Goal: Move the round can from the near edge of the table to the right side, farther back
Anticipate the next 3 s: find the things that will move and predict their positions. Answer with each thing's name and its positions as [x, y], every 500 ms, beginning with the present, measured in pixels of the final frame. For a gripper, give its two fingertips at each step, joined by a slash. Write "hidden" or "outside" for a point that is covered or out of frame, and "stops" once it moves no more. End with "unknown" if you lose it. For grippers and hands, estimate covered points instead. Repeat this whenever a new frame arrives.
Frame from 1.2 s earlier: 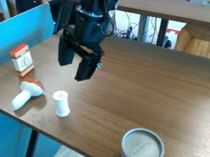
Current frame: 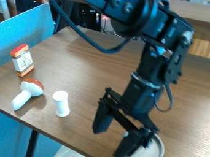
round can with silver lid: [142, 151] [142, 151] [147, 148] [159, 126] [162, 110] [163, 98] [164, 86]
black robot gripper: [99, 132]/[121, 156] outside outside [135, 140]/[163, 156] [128, 121]/[154, 136] [119, 96]/[143, 111] [110, 72]/[133, 85]

